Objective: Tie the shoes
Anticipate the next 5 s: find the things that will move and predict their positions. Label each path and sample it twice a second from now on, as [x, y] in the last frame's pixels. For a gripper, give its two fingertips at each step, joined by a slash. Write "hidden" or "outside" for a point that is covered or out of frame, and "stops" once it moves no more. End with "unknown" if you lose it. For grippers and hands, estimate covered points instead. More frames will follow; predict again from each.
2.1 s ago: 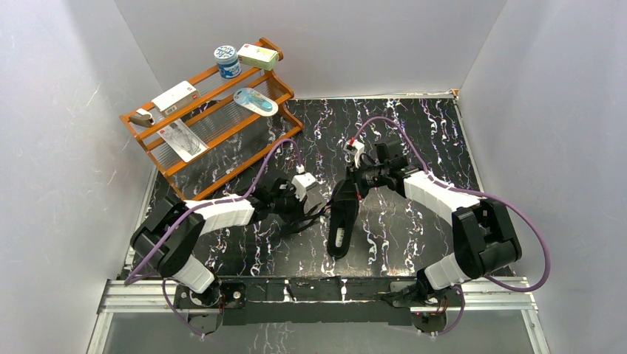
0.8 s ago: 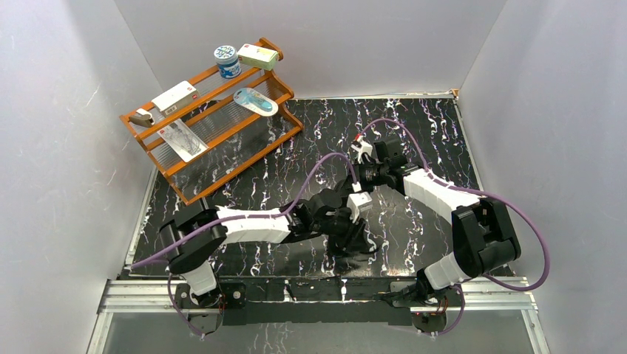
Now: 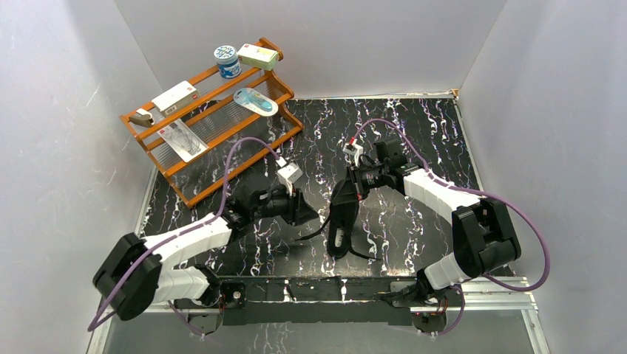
robot's left gripper: [314, 210]/[319, 214] [331, 208]/[334, 213] [336, 208]/[337, 209] [332, 212]/[332, 213] [332, 212]/[332, 213] [332, 212]/[332, 213] [323, 223]/[323, 223] [319, 222]/[322, 224] [314, 212]/[322, 219] [332, 207]/[336, 212] [338, 211]/[340, 212]
robot's right gripper: [333, 202]/[333, 202] [332, 202]/[332, 202] [332, 202]/[332, 202] [347, 187]/[350, 187] [340, 201]/[343, 201] [340, 209]/[340, 209] stops

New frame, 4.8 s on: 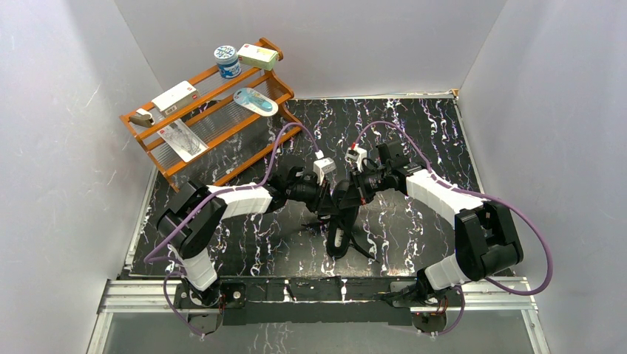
robot's right gripper: [339, 205]/[339, 205] [346, 205]/[357, 204] [345, 230]/[351, 230] [346, 232]/[346, 232] [341, 221]/[341, 221] [342, 220]/[342, 220] [341, 219]/[341, 219] [342, 220]/[344, 220] [339, 208]/[346, 204] [338, 205]/[339, 205] [338, 205]/[338, 205]

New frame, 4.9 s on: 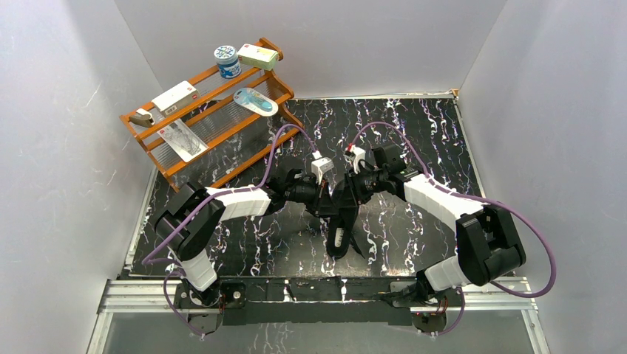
robot's right gripper: [336, 205]/[339, 203] [338, 207]/[338, 207] [337, 206]/[337, 206] [338, 206]/[338, 206] [337, 207]/[337, 207] [340, 206]/[340, 206] [338, 204]/[338, 204] [336, 205]/[337, 205] [354, 198]/[363, 197] [355, 201]/[360, 202] [343, 204]/[347, 205]

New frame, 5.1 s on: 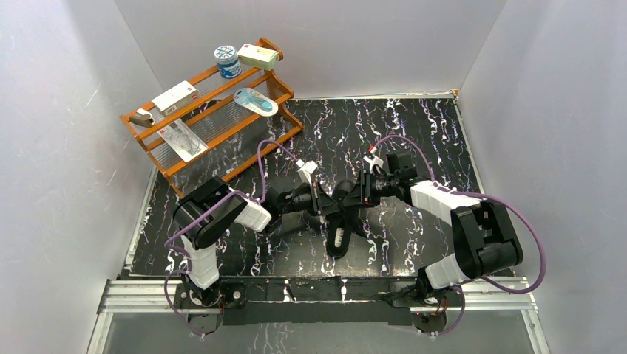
robot's left gripper: [343, 207]/[344, 207] [343, 208]/[343, 208] [334, 205]/[338, 207] [329, 212]/[336, 214] [325, 212]/[334, 214] [330, 216]/[330, 217] [322, 231]/[323, 230] [316, 235]/[316, 235] [310, 235]/[311, 235] [295, 232]/[306, 232] [319, 225]/[330, 224]
robot's right gripper: [342, 203]/[345, 205] [341, 205]/[341, 205] [344, 207]/[344, 207] [344, 207]/[344, 207] [344, 207]/[344, 207] [345, 205]/[345, 205] [353, 201]/[353, 201] [367, 202]/[367, 202] [371, 204]/[371, 204] [362, 201]/[369, 203] [359, 194]/[371, 197]

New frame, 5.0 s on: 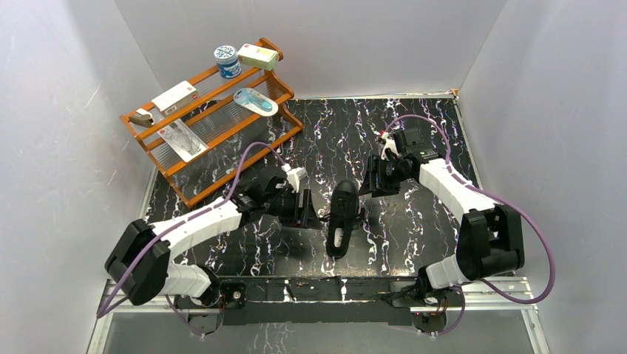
robot's left gripper: [309, 226]/[321, 226] [336, 224]/[343, 223] [335, 227]/[341, 227] [334, 230]/[335, 229] [318, 242]/[319, 242] [305, 252]/[312, 251] [313, 223]/[325, 217] [328, 215]/[334, 211] [324, 218]/[325, 217] [312, 223]/[313, 223] [309, 225]/[310, 225]
robot's right gripper: [360, 193]/[372, 195] [358, 195]/[370, 198] [357, 197]/[369, 199] [357, 201]/[369, 204] [350, 204]/[361, 209] [348, 209]/[359, 215] [347, 210]/[358, 216] [347, 215]/[355, 221] [352, 215]/[352, 215] [363, 215]/[363, 215] [366, 214]/[366, 214]

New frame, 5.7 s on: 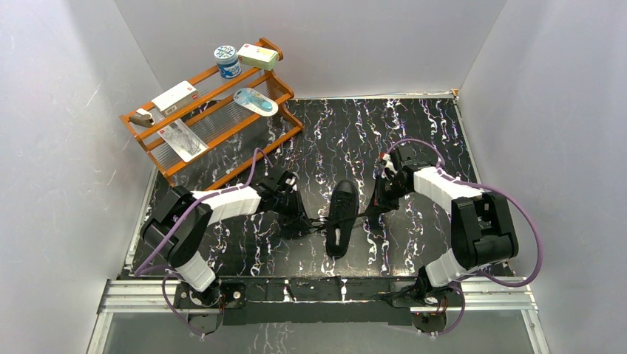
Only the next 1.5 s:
robot's left gripper: [308, 227]/[309, 226] [285, 230]/[303, 225] [266, 152]/[292, 150] [219, 96]/[249, 96]
robot's right gripper: [368, 213]/[368, 213] [374, 195]/[391, 199] [388, 142]/[416, 146] [440, 109]/[477, 106]

